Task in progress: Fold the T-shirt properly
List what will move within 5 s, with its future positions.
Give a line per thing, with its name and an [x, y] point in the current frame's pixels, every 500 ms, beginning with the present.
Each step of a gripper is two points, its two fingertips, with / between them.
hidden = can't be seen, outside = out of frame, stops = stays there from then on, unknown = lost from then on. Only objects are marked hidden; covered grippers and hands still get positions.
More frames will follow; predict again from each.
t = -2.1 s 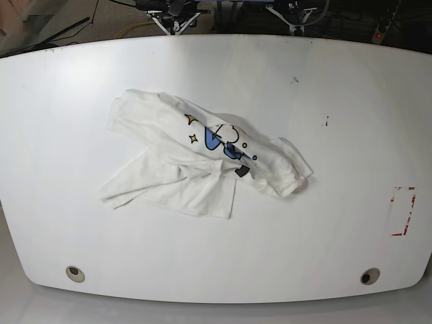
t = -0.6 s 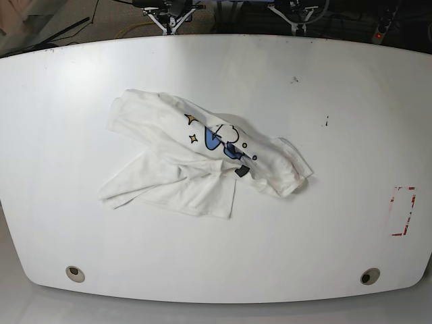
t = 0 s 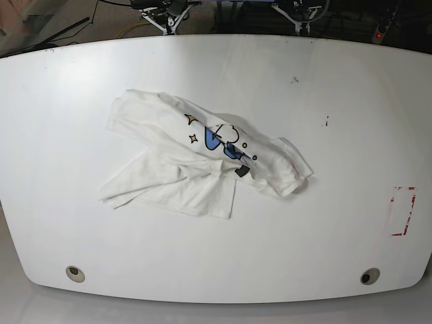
robot's left gripper: [300, 7]/[285, 8] [305, 1]/[290, 1] [308, 3]/[292, 3] [315, 4]/[298, 3] [320, 1]/outside [328, 1]/outside [335, 15]/[313, 11] [346, 33]/[323, 29] [353, 66]/[318, 60] [357, 91]/[321, 85] [357, 103]/[321, 98]
robot's right gripper: [184, 17]/[175, 19] [184, 17]/[176, 18] [185, 13]/[177, 15] [189, 3]/[180, 5] [186, 5]/[177, 8] [169, 6]/[159, 9] [148, 21]/[137, 23] [144, 56]/[132, 58] [157, 86]/[128, 90] [179, 129]/[150, 141] [209, 157]/[185, 177]

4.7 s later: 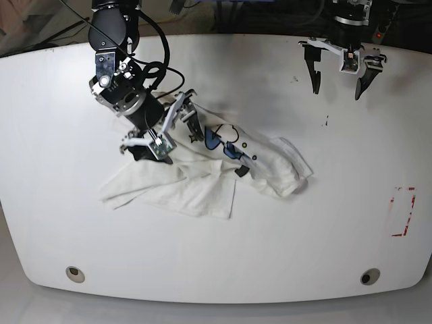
white printed T-shirt: [201, 155] [201, 155] [201, 155] [202, 156] [212, 171] [202, 205] [175, 244] [174, 255] [188, 246] [191, 239] [190, 236]
robot's left gripper: [356, 95]/[321, 90] [358, 104]/[322, 99] [357, 104]/[322, 99] [359, 110]/[324, 105] [357, 113]/[322, 108] [352, 137]/[317, 134] [324, 165]/[288, 159] [312, 200]/[275, 194] [305, 221]/[270, 211] [274, 213]/[246, 194] [254, 197]/[231, 175]
robot's right gripper: [197, 144]/[169, 162] [210, 152]/[188, 172] [210, 161]/[189, 180] [209, 168]/[208, 168] [204, 217]/[203, 218] [182, 310]/[181, 312] outside outside outside outside outside

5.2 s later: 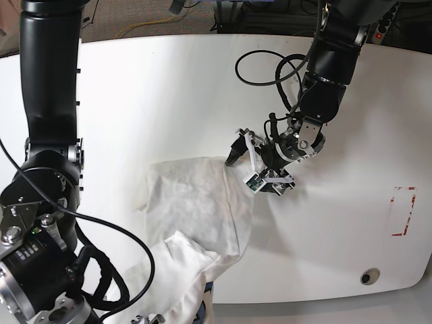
white printed T-shirt: [190, 236] [194, 237] [202, 255] [227, 279] [209, 266] [222, 208] [231, 182] [236, 174] [238, 172] [234, 168] [234, 167]
robot's left gripper: [252, 192]/[229, 170] [243, 181]/[242, 181] [295, 218]/[294, 218] [379, 299]/[379, 299] [369, 255]/[369, 255] [347, 173]/[347, 173] [361, 135]/[360, 135] [368, 118]/[368, 118] [360, 129]/[360, 128] stops
robot's right gripper: outside outside outside outside [75, 321]/[73, 322] [84, 222]/[82, 222] [87, 157]/[86, 157] [97, 166]/[96, 166] [104, 167]/[85, 166] [115, 125]/[98, 125] [122, 97]/[106, 96]

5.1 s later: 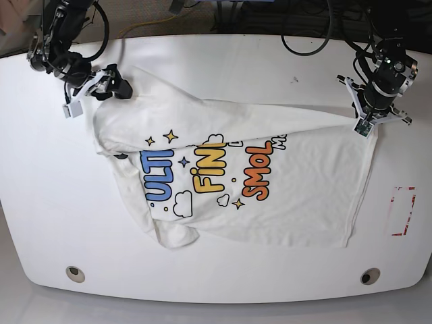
white printed T-shirt: [234, 167] [234, 167] [233, 153] [232, 159] [228, 190] [232, 243] [252, 276] [230, 244] [207, 212] [207, 183] [210, 165]
robot's left gripper: [360, 128]/[360, 128] [357, 124]/[357, 124] [372, 112]/[372, 112] [362, 136]/[362, 136] [357, 212]/[356, 212] [396, 303]/[396, 303] outside [394, 317]/[393, 317] [348, 218]/[348, 218] [352, 142]/[351, 142] [366, 107]/[366, 106]
robot's right gripper: [129, 99]/[112, 99] [129, 107]/[123, 107] [117, 87]/[117, 87] [114, 106]/[113, 106] [90, 179]/[89, 179] [80, 281]/[79, 281] outside [55, 308]/[54, 308] [70, 209]/[69, 209] [85, 145]/[85, 145] [95, 105]/[94, 105]

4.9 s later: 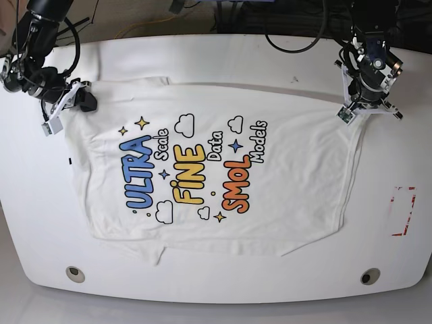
white printed T-shirt: [209, 167] [212, 156] [214, 146] [214, 146] [214, 146] [214, 146] [214, 146] [216, 148] [219, 152] [222, 155] [223, 161]
robot's left gripper: [361, 110]/[361, 110] [384, 96]/[384, 96] [375, 133]/[375, 133] [385, 126]/[380, 123] [386, 118]/[359, 108] [381, 90]/[357, 82] [371, 91]/[347, 83] [361, 85]/[360, 85] [380, 87]/[379, 87] [381, 129]/[380, 129] [369, 157]/[368, 157]
robot's right gripper: [93, 109]/[93, 109] [99, 81]/[98, 81] [104, 104]/[103, 104] [102, 100]/[102, 100] [103, 101]/[102, 101] [102, 101]/[102, 101] [102, 100]/[102, 100] [103, 100]/[103, 100] [112, 82]/[112, 82] [102, 101]/[101, 101] [97, 137]/[97, 137]

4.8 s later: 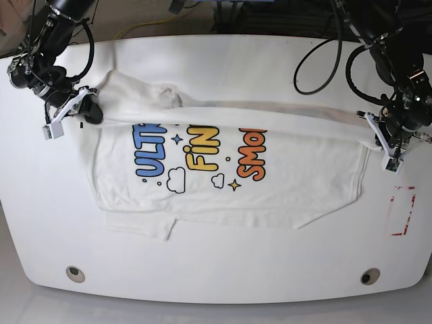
white printed T-shirt: [223, 159] [223, 164] [221, 163] [221, 163] [221, 164] [221, 166] [222, 167] [222, 167] [222, 167] [225, 167] [222, 142]
robot's left gripper: [379, 149]/[378, 148] [356, 159]/[355, 158] [371, 155]/[347, 149] [379, 145]/[355, 137] [380, 147]/[355, 138] [377, 143]/[353, 135] [378, 143]/[353, 135] [381, 152]/[356, 143] [373, 144]/[349, 136] [362, 143]/[357, 141] [360, 112]/[358, 111]
robot's right gripper: [97, 125]/[96, 125] [97, 144]/[90, 143] [108, 101]/[91, 101] [129, 104]/[112, 103] [116, 105]/[116, 105] [99, 134]/[99, 134] [103, 153]/[101, 153] [93, 134]/[75, 136] [105, 124]/[86, 127] [101, 125]/[98, 125] [91, 100]/[89, 101]

